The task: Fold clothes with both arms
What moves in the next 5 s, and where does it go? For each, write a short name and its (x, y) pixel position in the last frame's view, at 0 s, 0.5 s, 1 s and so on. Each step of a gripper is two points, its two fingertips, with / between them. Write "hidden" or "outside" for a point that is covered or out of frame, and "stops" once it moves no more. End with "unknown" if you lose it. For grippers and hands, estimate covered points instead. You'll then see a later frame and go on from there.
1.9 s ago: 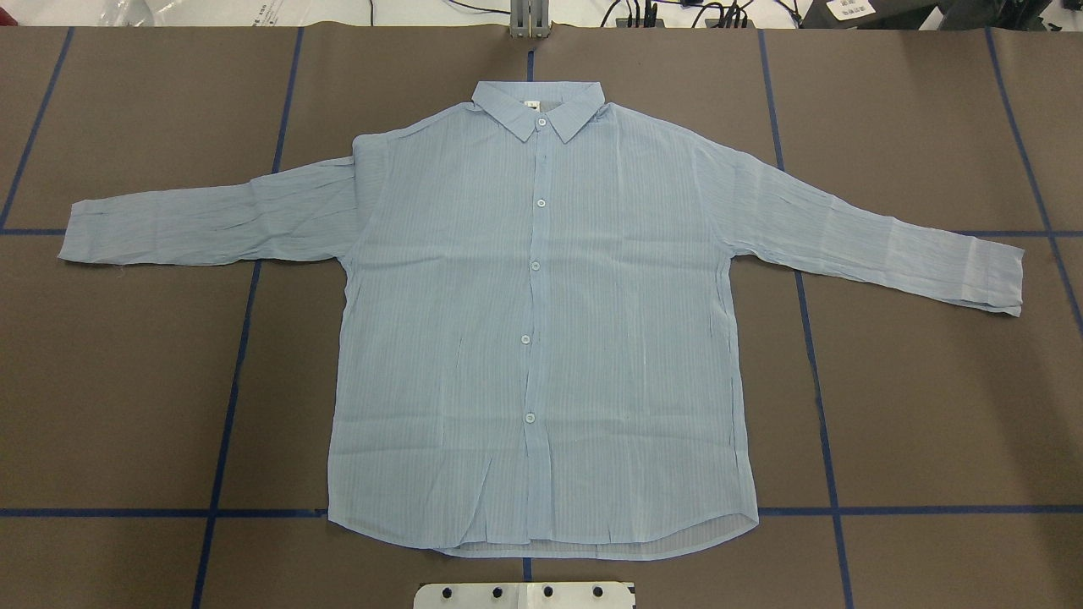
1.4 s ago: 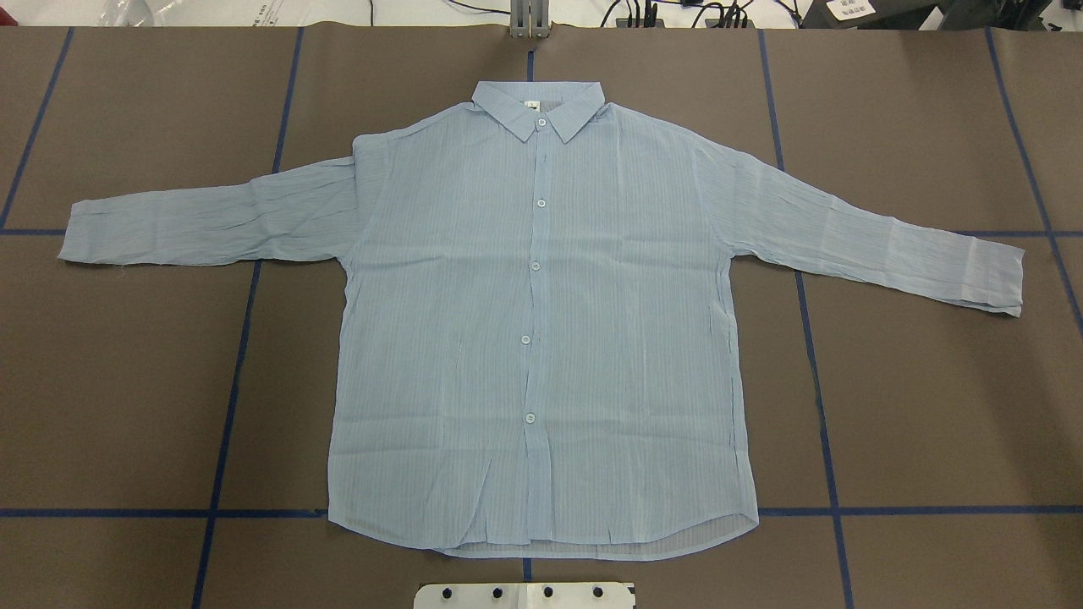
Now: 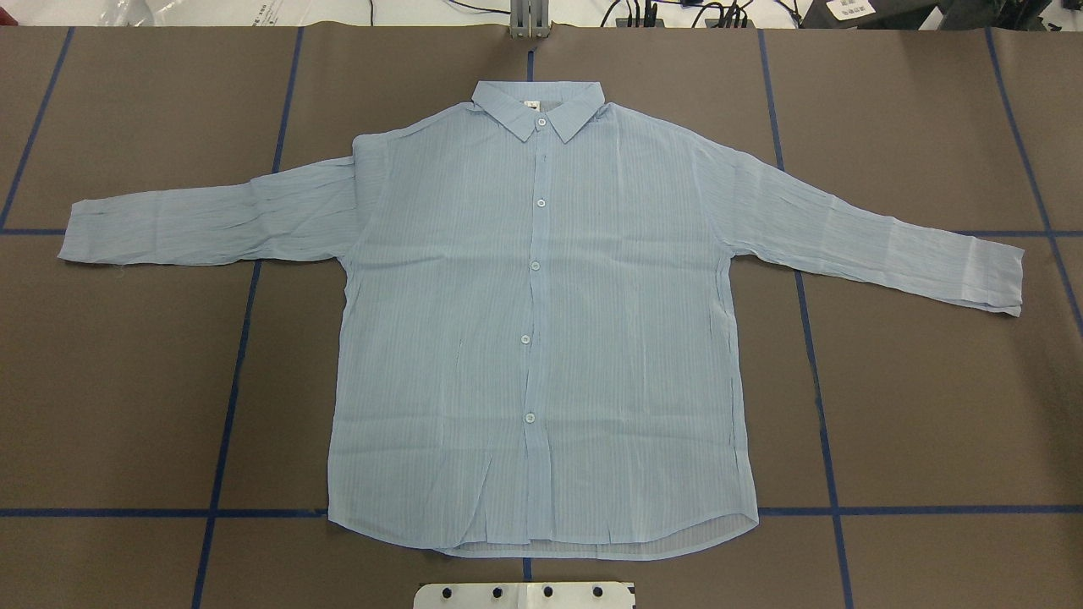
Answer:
light blue button-up shirt: (540, 316) (540, 316) (540, 316) (540, 316) (540, 316) (540, 316) (540, 316) (540, 316) (537, 316) (527, 316) (517, 317)
robot's right gripper: outside (1076, 225)/outside (1028, 243)/(1079, 250) (1003, 265)/(1049, 269) (994, 284)/(1035, 286) (995, 293)/(1032, 295) (992, 295)/(1019, 297) (997, 292)/(999, 292) (971, 253)/(973, 253) (883, 156)/(885, 156) (704, 94)/(706, 94)

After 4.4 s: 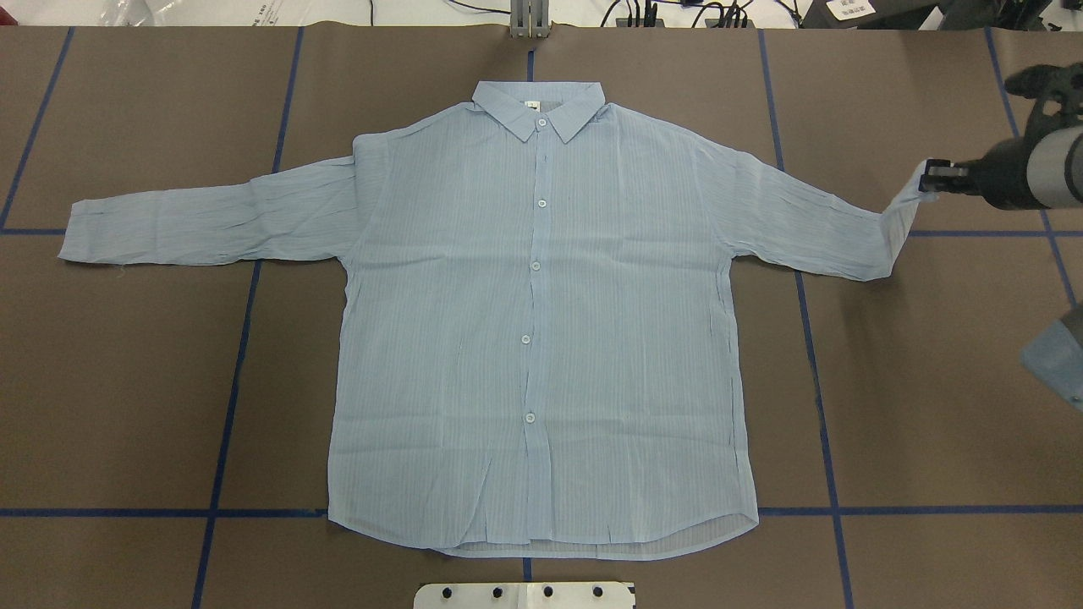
light blue button-up shirt: (530, 316) (520, 317) (510, 318) (503, 320) stops
robot's left gripper: outside outside outside outside outside outside outside outside/(14, 156) (4, 182)/(55, 207) (39, 213)/(81, 220) (47, 230)/(87, 236)
robot's right gripper: (914, 180)/(916, 180) (744, 104)/(746, 104) (578, 98)/(580, 98) (485, 165)/(487, 165) (425, 184)/(452, 184) (413, 164)/(479, 166) (522, 95)/(588, 109) (763, 70)/(833, 73) (1021, 119)/outside (1072, 141)/outside (1075, 144)/outside

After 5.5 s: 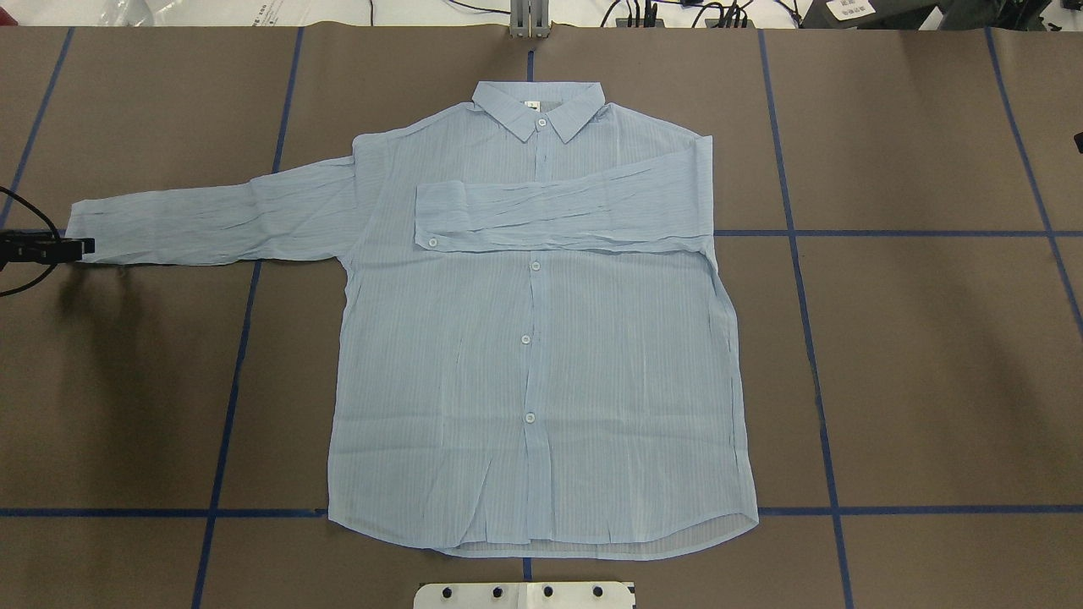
light blue button-up shirt: (499, 321) (499, 321) (499, 321) (499, 321) (501, 321) (510, 323) (524, 326) (529, 329) (533, 331) stops
robot's left gripper: (53, 240)/(92, 246) (52, 248)/(92, 255) (60, 251)/(91, 257) (73, 253)/(82, 255) (88, 249)/(88, 249) (136, 195)/(136, 195) (265, 118)/(266, 118) (448, 129)/(448, 129) (558, 161)/(559, 161) (606, 206)/(606, 206) (605, 223)/(628, 221)

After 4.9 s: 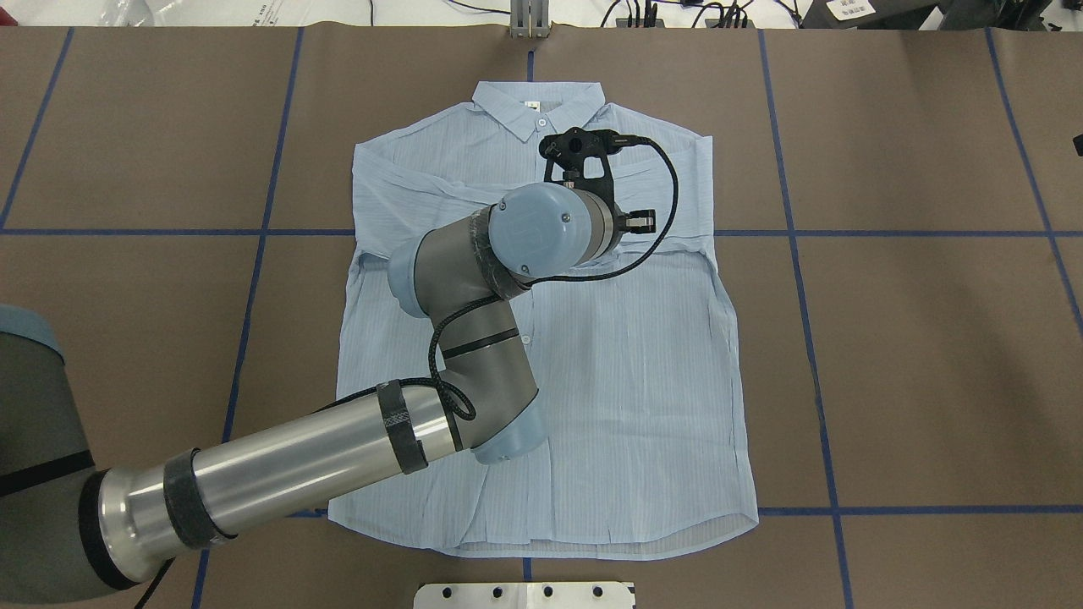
robot's left gripper: (611, 222)/(621, 221) (591, 221)/(654, 224) (522, 243)/(586, 257) (428, 293)/(490, 313) (363, 383)/(426, 392) (334, 460)/(394, 461) (319, 484)/(380, 486) (328, 508)/(371, 509) (336, 517)/(362, 517) (356, 515)/(356, 515) (362, 511)/(363, 512)
robot's right gripper: (1076, 148)/outside (1068, 140)/outside (970, 170)/(1040, 173) (817, 279)/(888, 290) (759, 375)/(830, 386) (761, 391)/(832, 402) (760, 393)/(831, 403) (758, 395)/(829, 405) (757, 397)/(828, 407) (762, 403)/(832, 412) (786, 433)/(850, 441)

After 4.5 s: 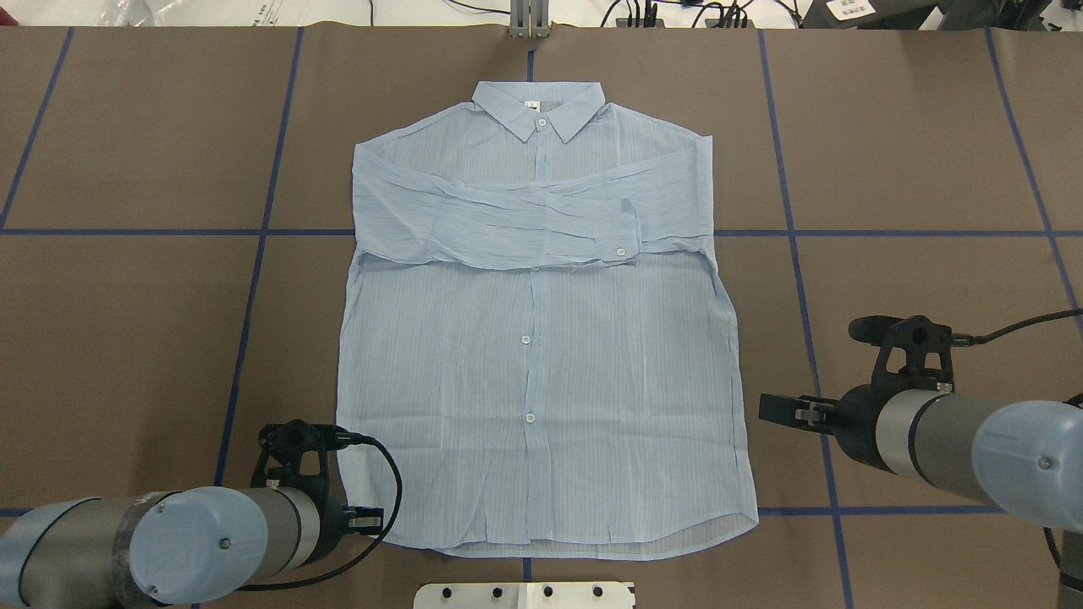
light blue button-up shirt: (538, 333) (538, 333) (538, 333) (538, 333) (538, 333) (538, 333) (538, 333) (540, 334) (543, 340) (538, 420) (538, 371)
robot's left gripper: (356, 515)/(356, 515) (363, 511)/(363, 511) (366, 502)/(367, 502) (369, 502)/(370, 502) (370, 502)/(370, 502) (370, 501)/(371, 501) (370, 500)/(370, 500) (371, 499)/(371, 499) (369, 501)/(369, 501) (300, 553)/(300, 553) (356, 453)/(356, 454)
robot's right gripper: (763, 404)/(833, 413) (786, 434)/(849, 442) (759, 467)/(803, 474) (735, 475)/(772, 480) (731, 494)/(768, 497) (736, 503)/(762, 505) (738, 507)/(762, 509) (749, 509)/(750, 509) (761, 509)/(761, 509) (812, 526)/(812, 526) (796, 436)/(796, 436)

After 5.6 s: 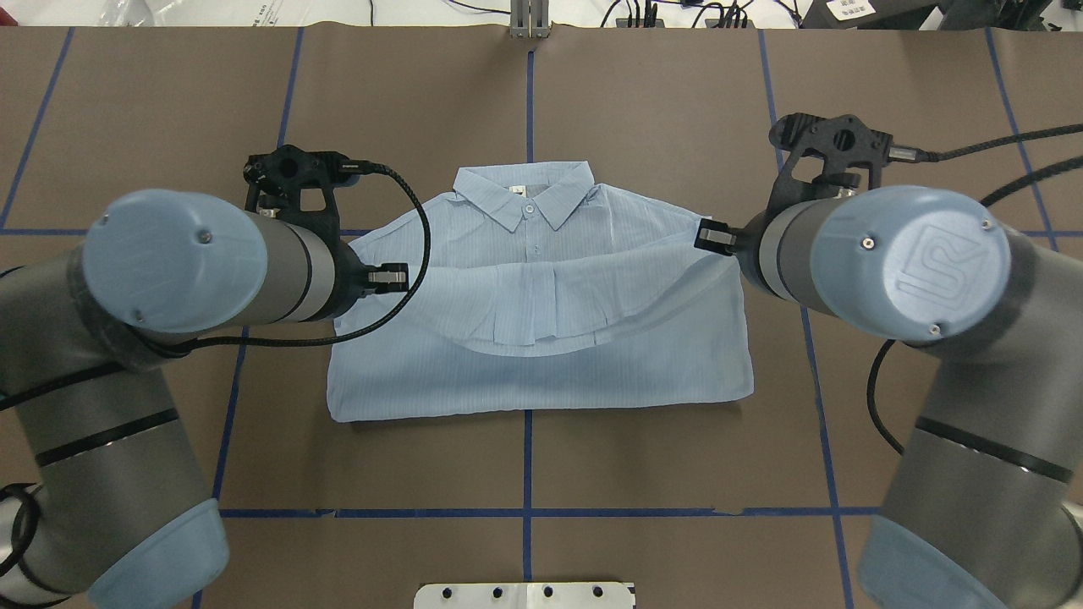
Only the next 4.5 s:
robot's left gripper: (374, 285)/(374, 285) (385, 229)/(386, 229) (370, 201)/(371, 201) (352, 181)/(353, 181) (340, 188)/(377, 195) (322, 249)/(381, 260) (332, 333)/(391, 340) (336, 353)/(381, 357) (328, 365)/(373, 368) (362, 387)/(370, 387)
robot's right gripper: (738, 248)/(738, 248) (717, 189)/(717, 189) (712, 175)/(712, 175) (697, 167)/(698, 167) (680, 167)/(728, 174) (684, 169)/(746, 177) stops

